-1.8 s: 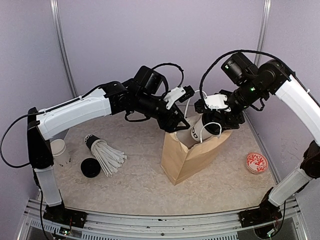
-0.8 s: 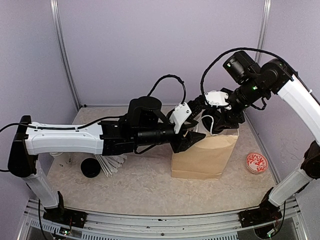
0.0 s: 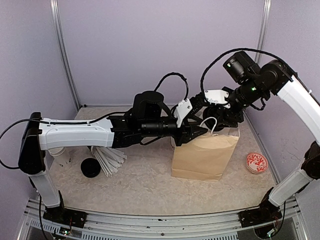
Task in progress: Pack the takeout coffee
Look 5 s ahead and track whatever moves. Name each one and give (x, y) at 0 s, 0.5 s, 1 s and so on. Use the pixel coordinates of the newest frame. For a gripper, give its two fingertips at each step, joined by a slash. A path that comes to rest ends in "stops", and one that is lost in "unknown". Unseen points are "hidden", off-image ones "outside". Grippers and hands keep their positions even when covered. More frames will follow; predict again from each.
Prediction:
brown paper bag: (204, 150) (204, 149) (207, 151) (208, 152) (210, 155) (213, 160) (215, 165) (219, 169) (221, 174) stops
white coffee cup with black lid: (209, 125) (211, 126) (213, 135) (218, 144) (222, 153) (223, 162) (223, 169) (222, 170) (222, 173) (218, 172) (216, 173)
robot's left gripper: (202, 122)/(206, 130) (203, 127)/(203, 127) (207, 141)/(208, 141) (209, 147)/(214, 160) (174, 89)/(188, 102) (183, 110)/(193, 118) (189, 114)/(197, 121) (196, 126)/(202, 134) (198, 137)/(202, 145) (199, 139)/(203, 148) (199, 140)/(203, 149)
robot's right gripper: (215, 127)/(214, 109) (217, 128)/(216, 110) (219, 137)/(217, 120) (224, 150)/(222, 132) (229, 158)/(226, 140) (231, 164)/(228, 146) (231, 173)/(227, 156) (235, 174)/(231, 156) (236, 179)/(231, 161) (233, 173)/(229, 155) (232, 175)/(228, 158)

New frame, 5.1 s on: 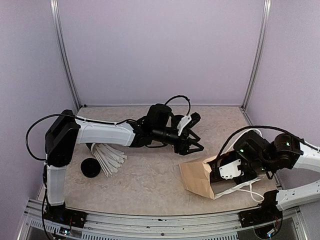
brown paper bag: (220, 176) (219, 173) (219, 172) (217, 169) (211, 161) (208, 160) (207, 159) (206, 159) (206, 163) (206, 169) (207, 170)
white coffee cup with black lid: (216, 174) (214, 173) (214, 173) (211, 171) (206, 169) hidden hidden hidden hidden hidden hidden
robot's left gripper: (199, 140)/(203, 149) (199, 142)/(202, 150) (198, 146)/(200, 154) (197, 146)/(199, 152) (196, 146)/(199, 151) (191, 146)/(193, 150) (188, 143)/(191, 147) (183, 139)/(186, 142) (179, 124)/(182, 129) (183, 113)/(185, 117) (194, 109)/(194, 113)
robot's right gripper: (232, 176)/(229, 158) (231, 173)/(228, 156) (231, 173)/(228, 156) (228, 171)/(224, 154) (223, 170)/(218, 154) (220, 171)/(215, 156) (218, 171)/(213, 157) (217, 170)/(212, 156) (214, 173)/(209, 158) (213, 167)/(208, 150) (215, 166)/(209, 149)

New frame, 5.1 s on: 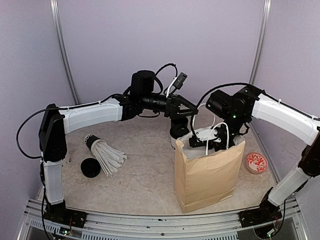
brown paper bag: (207, 170) (209, 169) (207, 165) (202, 155) (200, 158) (211, 170) (216, 178) (212, 173) (198, 157) stops
white coffee cup with black lid: hidden hidden hidden hidden hidden (208, 171) (212, 177) (210, 174) (200, 164) hidden hidden
robot's left gripper: (196, 109)/(197, 112) (202, 113)/(202, 113) (201, 110)/(201, 110) (202, 102)/(202, 102) (212, 124)/(212, 124) (235, 143)/(235, 143) (245, 169)/(245, 169) (239, 162)/(239, 163) (208, 125)/(212, 130) (179, 102)/(192, 116) (150, 105)/(164, 112)
robot's right gripper: (214, 166)/(209, 149) (215, 163)/(211, 145) (213, 150)/(209, 129) (228, 117)/(228, 94) (239, 110)/(245, 93) (235, 117)/(243, 102) (236, 123)/(244, 108) (233, 122)/(241, 107) (229, 117)/(235, 103) (222, 107)/(223, 94) (202, 123)/(200, 111)

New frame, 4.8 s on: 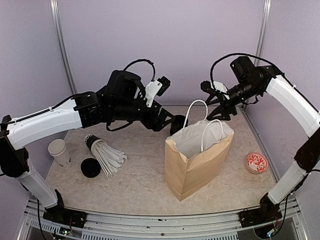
brown paper bag: (198, 157) (199, 158) (209, 157) (220, 155) (220, 155) (220, 155) (220, 155) (220, 155) (220, 155) (212, 153) (192, 134)
white coffee cup with black lid: (179, 139) (179, 139) (179, 139) (179, 139) (179, 139) (178, 140) (178, 140) (178, 140) (174, 141) (156, 152) (145, 160)
robot's left gripper: (160, 107)/(174, 118) (149, 105)/(162, 109) (167, 114)/(181, 120) (171, 122)/(185, 130) (176, 124)/(189, 133) (177, 124)/(190, 134) (171, 121)/(186, 131) (172, 124)/(186, 133) (171, 128)/(183, 135) (150, 138)/(162, 147) (139, 143)/(153, 153)
robot's right gripper: (208, 119)/(206, 104) (198, 123)/(198, 123) (219, 122)/(219, 122) (226, 121)/(226, 121) (226, 122)/(226, 121) (226, 122)/(226, 122) (226, 122)/(226, 122) (225, 122)/(225, 122) (225, 123)/(225, 122) (218, 123)/(218, 122) (209, 112)/(209, 112)

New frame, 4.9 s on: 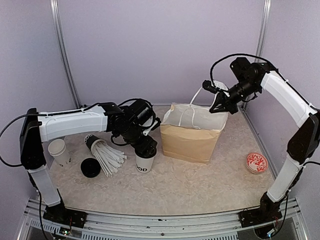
brown paper bag: (193, 134) (191, 138) (191, 139) (191, 139) (191, 139) (191, 139) (191, 142) stops
white coffee cup with black lid: (145, 160) (144, 160) (143, 160) (143, 160) (143, 160) (136, 157) (140, 153) (138, 153) (137, 154) (137, 154) (135, 133)
robot's left gripper: (141, 143)/(154, 153) (136, 144)/(151, 155) (136, 147)/(151, 158) (138, 147)/(151, 156) (137, 147)/(150, 156) (135, 144)/(147, 152) (122, 115)/(136, 120) (130, 135)/(145, 144) (130, 139)/(145, 149) (132, 142)/(144, 151) (129, 128)/(143, 136)
robot's right gripper: (210, 111)/(210, 111) (207, 112)/(207, 112) (207, 112)/(207, 112) (206, 113)/(206, 112) (206, 112)/(206, 112) (205, 113)/(205, 113) (203, 114)/(203, 114) stops

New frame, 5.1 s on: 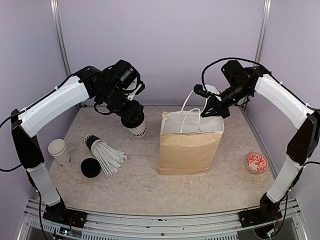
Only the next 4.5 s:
brown paper bag: (190, 143) (189, 145) (187, 147) (186, 148) (185, 148) (185, 150) (186, 157) (185, 165) (183, 172) (182, 176)
white coffee cup with black lid: hidden hidden hidden hidden (190, 155) (190, 155) (192, 162) (193, 168) (193, 171) (193, 174)
white coffee cup with black lid: (134, 125) (153, 99) (176, 105) (180, 119) (178, 132) (172, 144) (170, 157) hidden hidden hidden
robot's left gripper: (126, 112)/(140, 119) (132, 85)/(148, 91) (163, 93)/(177, 103) (175, 116)/(186, 131) (174, 124)/(183, 142) (167, 131)/(176, 149) (164, 140)/(172, 159) (164, 150)/(169, 171) (162, 159)/(167, 180) (164, 163)/(166, 184)
robot's right gripper: (202, 116)/(202, 115) (199, 116)/(199, 115) (198, 117)/(198, 117) (197, 117)/(197, 117) (197, 120)/(197, 120) (197, 123)/(196, 118) (203, 116)/(201, 106) (199, 123)/(198, 115) (190, 133)/(191, 126) (183, 138)/(183, 132)

